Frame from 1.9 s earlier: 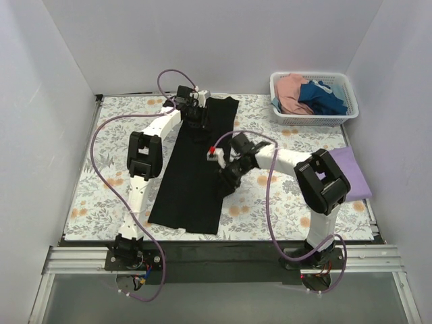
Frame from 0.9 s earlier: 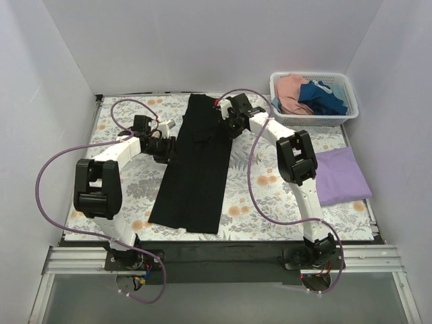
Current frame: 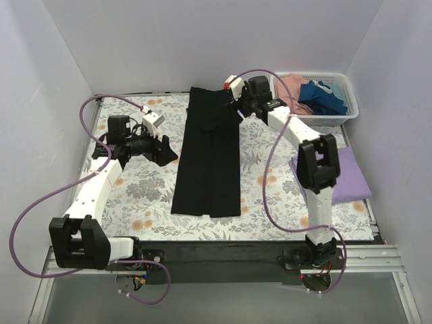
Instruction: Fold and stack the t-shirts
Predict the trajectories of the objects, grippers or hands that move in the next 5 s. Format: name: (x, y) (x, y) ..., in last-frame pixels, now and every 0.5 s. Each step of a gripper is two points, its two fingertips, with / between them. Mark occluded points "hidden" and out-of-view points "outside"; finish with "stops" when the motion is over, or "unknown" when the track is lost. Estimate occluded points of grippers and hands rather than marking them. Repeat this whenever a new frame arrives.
black t-shirt: (209, 154) (209, 154) (209, 154) (209, 154) (210, 158) (211, 148) (211, 140) (211, 136) stops
robot's left gripper: (165, 146)/(178, 156) (171, 180)/(174, 197) (178, 205)/(177, 217) (183, 209)/(182, 214) (191, 214)/(190, 216) (192, 181)/(192, 183) (194, 142)/(194, 144) (194, 136)/(194, 137) (194, 136)/(195, 137) (180, 120)/(185, 127) (191, 155)/(196, 155)
robot's right gripper: (232, 114)/(243, 100) (236, 197)/(233, 179) (241, 222)/(237, 212) (231, 212)/(231, 212) (229, 218)/(229, 218) (229, 179)/(229, 179) (229, 145)/(229, 145) (228, 135)/(228, 135) (229, 138)/(229, 138) (233, 133)/(235, 119) (225, 154)/(227, 152)

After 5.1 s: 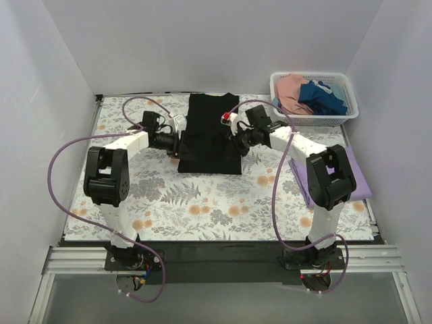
black t-shirt: (211, 135) (211, 135) (211, 135) (211, 135) (211, 135) (213, 128) (212, 159) (212, 178) (212, 175) (213, 169) (214, 175)
robot's left gripper: (192, 158)/(197, 158) (188, 177)/(192, 173) (181, 166)/(186, 166) (180, 159)/(183, 168) (188, 170)/(189, 176) (187, 155)/(187, 157) (184, 169)/(185, 171) (181, 177)/(181, 179) (183, 159)/(184, 161) (188, 148)/(188, 149) (190, 164)/(191, 165)
robot's right gripper: (225, 158)/(227, 156) (230, 178)/(232, 178) (238, 169)/(243, 164) (231, 175)/(234, 162) (234, 170)/(234, 168) (236, 158)/(236, 158) (241, 174)/(241, 174) (240, 182)/(240, 182) (239, 166)/(239, 166) (236, 152)/(236, 152) (238, 162)/(238, 162)

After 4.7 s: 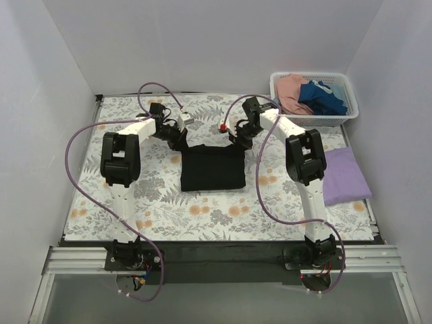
black t-shirt: (213, 167) (215, 182) (217, 186) (219, 180) (221, 176) (224, 170) (224, 168) (224, 168) (224, 159) (225, 160) (226, 162)
robot's left gripper: (189, 150)/(190, 151) (190, 166)/(190, 167) (193, 162)/(194, 163) (194, 157)/(195, 158) (200, 150)/(200, 151) (200, 143)/(201, 145) (186, 135)/(190, 135) (211, 150)/(213, 149) (207, 134)/(211, 132) (219, 167)/(222, 163) (204, 182)/(207, 176)
robot's right gripper: (235, 153)/(235, 153) (240, 173)/(240, 173) (243, 170)/(243, 170) (243, 161)/(243, 161) (248, 161)/(248, 161) (246, 152)/(248, 146) (240, 135)/(245, 128) (234, 159)/(235, 158) (233, 136)/(241, 134) (226, 171)/(232, 172) (239, 177)/(244, 180)

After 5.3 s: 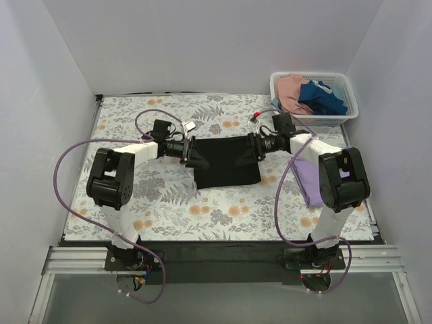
black t-shirt: (226, 163) (226, 162) (227, 158) (227, 157) (230, 158) (233, 159) (234, 159) (234, 159) (233, 164) (234, 166) (241, 170)
robot's left gripper: (206, 167)/(209, 165) (210, 146)/(213, 143) (196, 140)/(200, 136) (242, 156)/(247, 165) (251, 166)/(254, 173) (244, 180)/(246, 188) (255, 177)/(256, 185) (260, 178)/(261, 179) (256, 180)/(257, 182) (255, 182)/(255, 184) (256, 185)/(256, 187)
robot's right gripper: (235, 163)/(239, 163) (232, 147)/(235, 148) (242, 134)/(247, 139) (259, 133)/(273, 133) (271, 152)/(287, 154) (276, 152)/(290, 154) (277, 154)/(291, 158) (280, 155)/(291, 163) (262, 167)/(272, 177) (251, 165)/(258, 174) (249, 163)/(253, 169)

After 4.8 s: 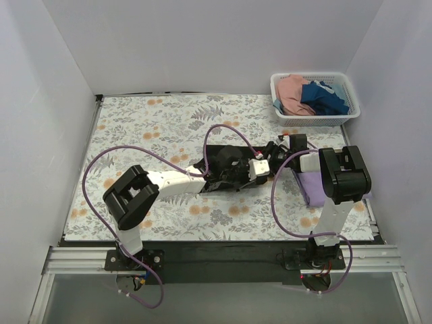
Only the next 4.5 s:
black t-shirt: (235, 168) (254, 175) (273, 181) (295, 184) (309, 176) (320, 173) (327, 175) (333, 177) (331, 180) (331, 180)
robot's left gripper: (257, 182)/(257, 184) (252, 184)/(253, 204) (218, 176)/(226, 193) (204, 175)/(214, 192) (199, 177)/(209, 194) (197, 177)/(208, 195) (196, 178)/(207, 196) (196, 179)/(207, 197) (185, 171)/(199, 182) (145, 156)/(159, 152)
robot's right gripper: (248, 162)/(253, 170) (255, 162)/(255, 162) (278, 173)/(278, 173) (305, 170)/(305, 170) (317, 161)/(317, 161) (324, 160)/(324, 160) (338, 161)/(338, 161) (351, 164)/(353, 163) (349, 156)/(372, 149) (287, 154)/(304, 142)

